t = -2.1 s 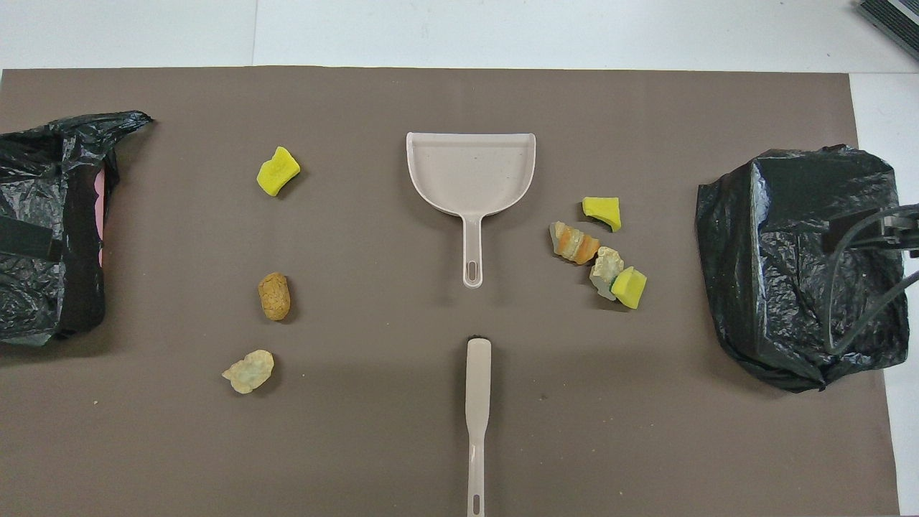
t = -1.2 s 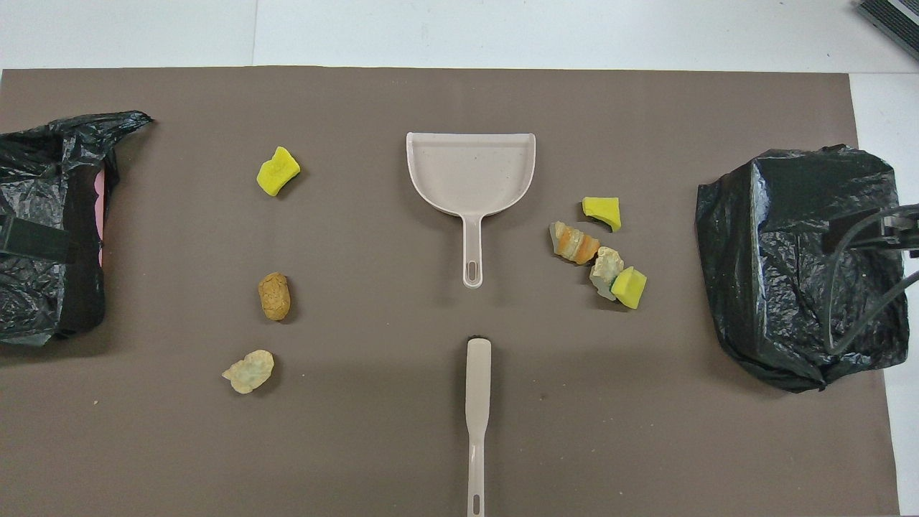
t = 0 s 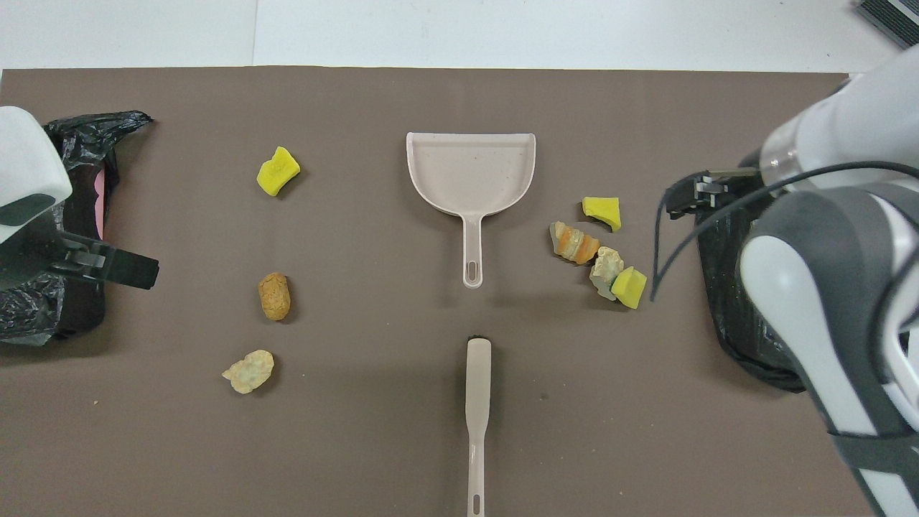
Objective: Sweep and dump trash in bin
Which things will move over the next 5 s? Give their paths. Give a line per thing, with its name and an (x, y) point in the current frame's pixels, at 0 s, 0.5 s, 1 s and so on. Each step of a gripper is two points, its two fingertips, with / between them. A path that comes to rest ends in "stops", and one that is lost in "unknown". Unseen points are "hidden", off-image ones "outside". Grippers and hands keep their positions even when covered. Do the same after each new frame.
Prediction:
beige dustpan: (471, 190) (471, 190) (471, 190) (471, 190) (474, 189) (490, 181) (505, 177) (510, 202) (508, 215) (495, 240) (470, 263)
beige hand brush: (478, 427) (478, 427) (478, 427) (478, 427) (478, 427) (478, 427) (478, 427) (478, 427) (475, 428) (401, 374) (305, 287)
robot's left gripper: (149, 275)/(63, 256) (201, 305)/(118, 285) (340, 379)/(266, 363) (421, 446)/(354, 434) (480, 468)/(421, 459) (499, 478)/(447, 469) (498, 483)/(454, 476) (494, 479)/(461, 475) (481, 479)/(466, 477) (407, 435)/(391, 433) (302, 340)/(285, 337)
robot's right gripper: (741, 207)/(671, 206) (585, 192)/(527, 188) (515, 218)/(462, 217) (498, 234)/(450, 235) (487, 234)/(470, 235) (519, 208)/(503, 215) (572, 215)/(559, 228) (580, 227)/(570, 243) (582, 237)/(572, 252) (568, 258)/(559, 274) (547, 278)/(539, 295)

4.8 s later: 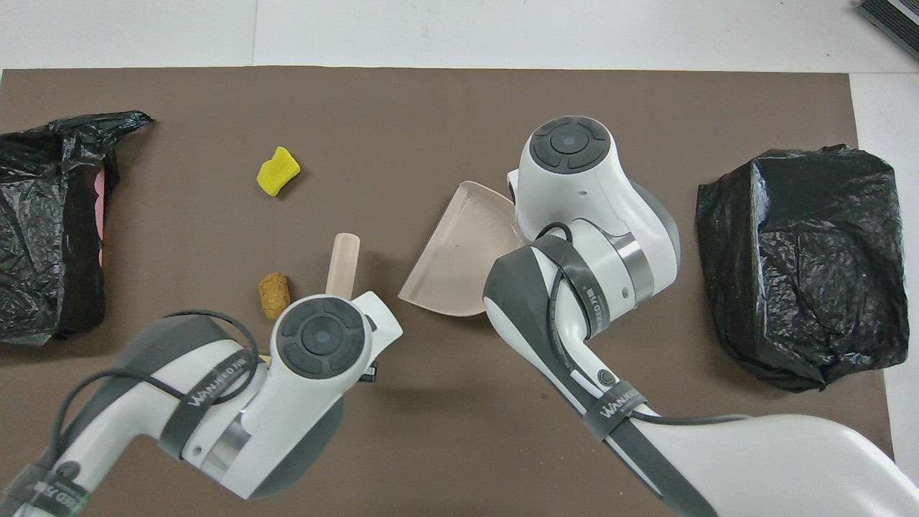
beige dustpan: (478, 260) (453, 268) (419, 286) (401, 299) (384, 312) (387, 320) (395, 330) (399, 335) (399, 338) (402, 345) (405, 355)
beige hand brush: (333, 322) (250, 221) (209, 173) (214, 180) (219, 189) (240, 230) (282, 285) (299, 310) (260, 324) (198, 375) (210, 372)
large yellow sponge piece: (279, 171) (279, 171) (279, 171) (280, 175) (282, 180) (302, 226) (345, 282) (368, 302) (368, 306) (369, 318) (374, 326)
brown nugget: (274, 296) (274, 296) (274, 296) (274, 296) (274, 296) (274, 296) (276, 309) hidden (279, 317) stops
robot's left gripper: (336, 372)/(319, 370) (245, 267)/(228, 264) (180, 216)/(165, 208) (167, 211)/(155, 201) (189, 225)/(180, 214) (206, 270)/(198, 259) (253, 333)/(244, 322) (269, 359)/(255, 350) (205, 404)/(187, 404) (197, 440)/(179, 445) (218, 418)/(202, 422)
robot's right gripper: (551, 274)/(542, 290) (519, 286)/(510, 302) (482, 300)/(474, 316) (456, 320)/(448, 337) (447, 330)/(438, 346) (448, 339)/(440, 355) (458, 349)/(450, 365) (463, 349)/(456, 366) (472, 340)/(469, 358) (475, 346)/(473, 364) (479, 361)/(475, 379)

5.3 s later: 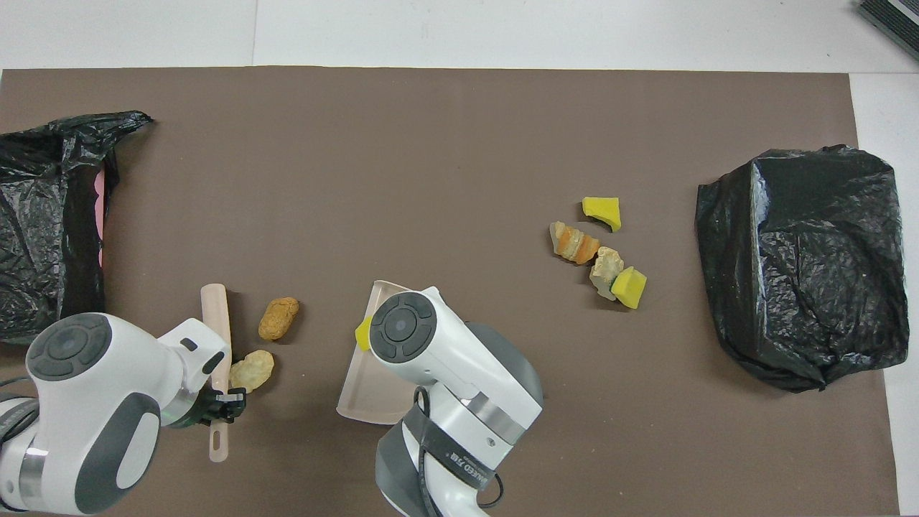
beige dustpan: (406, 360) (410, 362) (411, 363) (410, 364) (406, 368) (407, 370) (411, 372) (411, 372) (436, 345) (537, 283) (694, 246)
beige hand brush: (217, 371) (295, 379) (313, 398) (300, 416) (238, 420) (261, 397) (329, 373) (343, 370) (329, 360) (353, 378) (392, 426)
large yellow sponge piece: (376, 330) (381, 333) hidden hidden hidden hidden hidden hidden hidden hidden (717, 244)
brown nugget: (279, 317) (335, 325) (378, 354) (407, 381) (405, 385) (405, 387) (408, 388) (411, 389) (435, 364) (531, 307) (688, 273)
flat pale food scrap: (248, 371) hidden hidden (267, 357) (268, 360) (285, 356) (345, 335) hidden (461, 264) (539, 230) (694, 197)
robot's left gripper: (229, 415)/(213, 418) (291, 427)/(275, 425) (356, 451)/(341, 447) (302, 467)/(284, 470) (261, 466)/(244, 475) (294, 432)/(279, 439) (382, 411)/(367, 413) (341, 410)/(325, 412) (336, 406)/(320, 408) (353, 409)/(337, 410) (421, 490)/(405, 493)
robot's right gripper: (478, 366)/(473, 384) (482, 369)/(476, 387) (482, 369)/(477, 387) (481, 368)/(476, 387) (476, 365)/(474, 383) (477, 368)/(474, 386) (482, 372)/(479, 390) (482, 372)/(478, 391) (491, 366)/(484, 384) (612, 318)/(602, 337) (798, 271)/(789, 289)

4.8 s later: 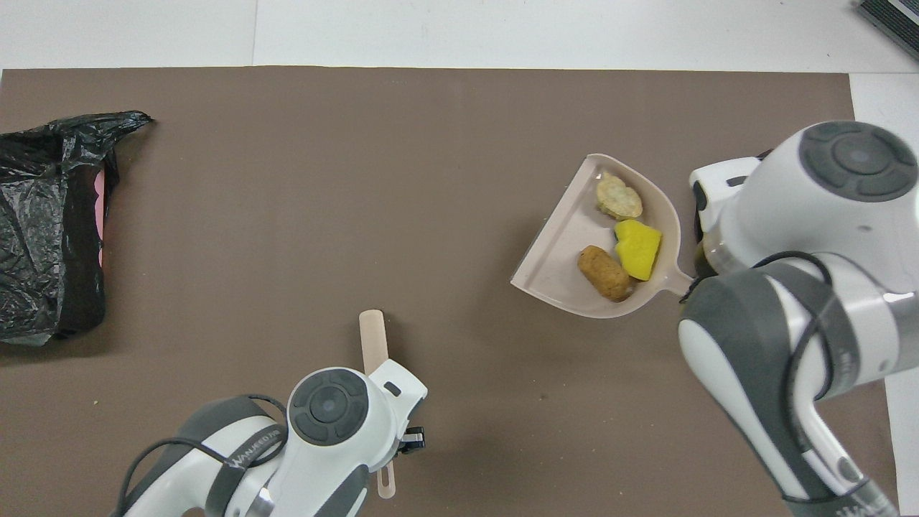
beige dustpan: (615, 246) (778, 246) (885, 253) (865, 244) (847, 244) (816, 237) (678, 211) (574, 156) (444, 176) (429, 188) (410, 201)
beige hand brush: (379, 401) (406, 452) (421, 484) (422, 481) (422, 479) (421, 475) stops
large yellow sponge piece: (638, 247) (801, 242) (899, 243) (841, 265) (813, 290) (818, 290) hidden (837, 304) stops
brown nugget: (605, 273) (776, 273) (873, 284) (780, 322) (780, 322) hidden hidden (780, 322) stops
flat pale food scrap: (617, 197) (774, 198) (859, 213) (784, 234) (783, 272) (784, 266) hidden (784, 266) stops
robot's left gripper: (393, 447)/(377, 449) outside outside outside outside (441, 433)/(384, 443) (338, 334)/(274, 333) (206, 272)/(130, 261) (91, 254)/(3, 243) (64, 242)/outside (60, 248)/outside
robot's right gripper: (698, 282)/(688, 300) (918, 254)/(911, 275) outside outside outside outside (777, 248)/(761, 268) (616, 223)/(596, 230) (449, 237)/(430, 237) (428, 255)/(410, 255) (413, 262)/(394, 261)

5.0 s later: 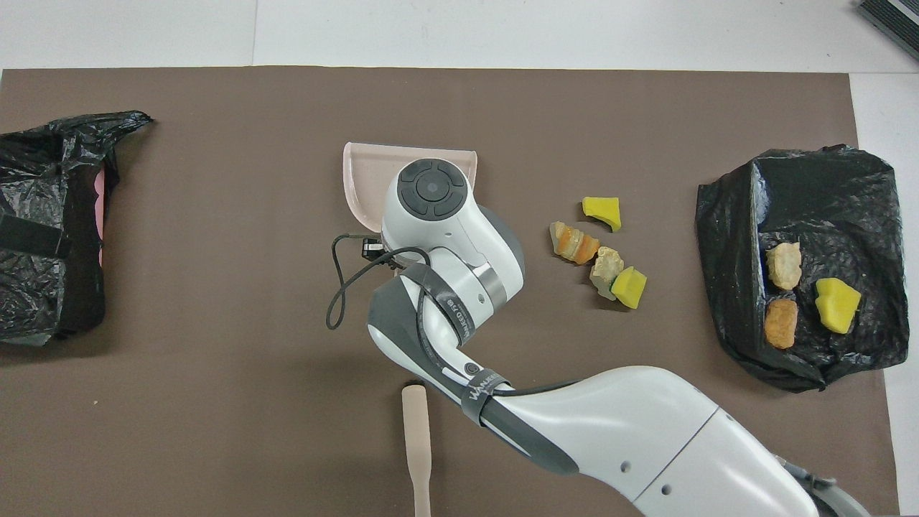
beige hand brush: (419, 472) (419, 472) (419, 472) (419, 472) (419, 472) (419, 472) (419, 472) (444, 457) (518, 399) (589, 346) (659, 312)
robot's left gripper: (60, 248)/outside (61, 249)/outside (65, 249)/outside (71, 236)/outside (186, 216)/(110, 199) (317, 230)/(251, 219) (408, 250)/(351, 245) (426, 259)/(373, 255) (425, 257)/(371, 254) (424, 261)/(371, 257) (419, 268)/(377, 264)
robot's right gripper: (415, 263)/(394, 261) (438, 248)/(384, 243) (456, 265)/(398, 262) (458, 372)/(395, 376) (454, 491)/(393, 500) outside outside (456, 506)/(441, 507) (567, 437)/(549, 439) (670, 362)/(652, 363) (689, 361)/(672, 363)

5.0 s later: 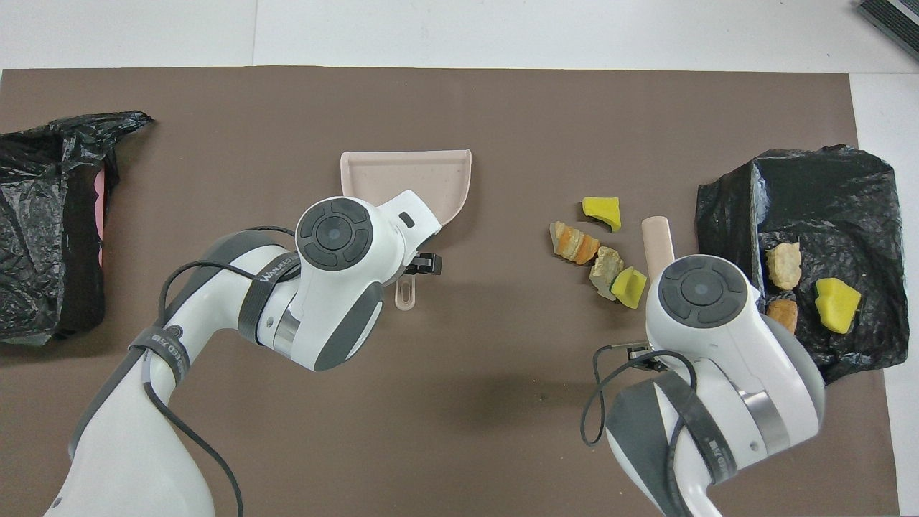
beige dustpan: (406, 207) (406, 207) (394, 220) (381, 248) (398, 262) (406, 284) (406, 296) (397, 299) (387, 303) (378, 315) (376, 323)
beige hand brush: (666, 309) (641, 317) (617, 307) (640, 283) (638, 266) (598, 280) (526, 310) (508, 340) (539, 366) (514, 387) (437, 382)
orange striped bread piece: (573, 243) (573, 243) (548, 231) (531, 224) (531, 224) (522, 226) (466, 237) (429, 246) (421, 255) (415, 268) (415, 276)
notched yellow sponge piece: (603, 211) (603, 211) (596, 204) (592, 205) (588, 207) (558, 221) (482, 254) (416, 284) (398, 293) (389, 304) (382, 312)
pale crumbly lump: (606, 271) (602, 271) (565, 266) (546, 263) (546, 263) (538, 267) (486, 293) (423, 325) (406, 337) (393, 349) (382, 352)
yellow sponge chunk: (629, 287) (621, 289) (578, 289) (553, 293) (553, 293) (546, 295) (501, 322) (471, 358) (475, 349) (471, 348) (414, 333)
robot's left gripper: (417, 268)/(379, 265) (407, 269)/(390, 268) (350, 286)/(334, 277) (323, 294)/(311, 280) (343, 312)/(333, 296) (343, 334)/(334, 317) (338, 339)/(330, 322) (334, 332)/(328, 315) (307, 320)/(305, 301) (298, 333)/(297, 314) (298, 341)/(297, 322)
robot's right gripper: (689, 361)/(672, 363) (659, 360)/(643, 362) (604, 354)/(589, 355) (671, 332)/(654, 334) (660, 297)/(646, 301) (579, 335)/(565, 338) (499, 378)/(485, 381) (514, 383)/(498, 385) (577, 442)/(560, 444) (529, 439)/(514, 441) (432, 436)/(417, 434)

